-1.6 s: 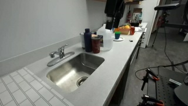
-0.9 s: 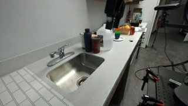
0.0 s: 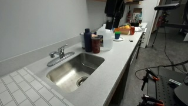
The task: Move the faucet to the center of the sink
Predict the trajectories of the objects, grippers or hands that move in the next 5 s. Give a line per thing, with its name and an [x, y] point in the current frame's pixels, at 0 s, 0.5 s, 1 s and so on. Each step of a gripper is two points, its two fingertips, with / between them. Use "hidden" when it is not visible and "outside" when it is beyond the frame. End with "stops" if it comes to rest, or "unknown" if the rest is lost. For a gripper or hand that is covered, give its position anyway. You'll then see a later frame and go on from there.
gripper: [115, 28]/[109, 29] [115, 28]/[108, 29] [102, 25]/[95, 26] [91, 37]/[83, 41] [86, 36]/[79, 41] [86, 35]/[79, 39] [82, 33]/[75, 36] [70, 33]/[63, 36] [68, 34]/[60, 37] [68, 35]/[60, 38] [64, 38]/[58, 42]

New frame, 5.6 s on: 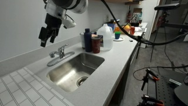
chrome faucet spout: [55, 54] [55, 54] [55, 54] [56, 54] [60, 54] [64, 54] [68, 52] [72, 49] [74, 47] stops
gripper: [52, 42]/[44, 46] [47, 50]/[39, 54] [48, 55]/[39, 58] [50, 56]/[39, 57] [55, 55]/[44, 56] [63, 55]/[54, 56] [71, 53]/[63, 56] [80, 49]/[74, 53] [83, 47]/[78, 50] [79, 38]/[73, 40] [83, 39]/[77, 42]

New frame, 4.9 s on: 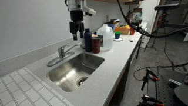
gripper: [82, 38]/[76, 40] [83, 43]/[78, 46] [79, 47]/[73, 50] [76, 48]/[71, 53] [76, 49]/[70, 53] [75, 46]/[69, 49] [72, 32]/[66, 34] [73, 26]/[66, 28] [78, 29]/[70, 33] [81, 30]/[72, 34] [80, 30]/[71, 35]

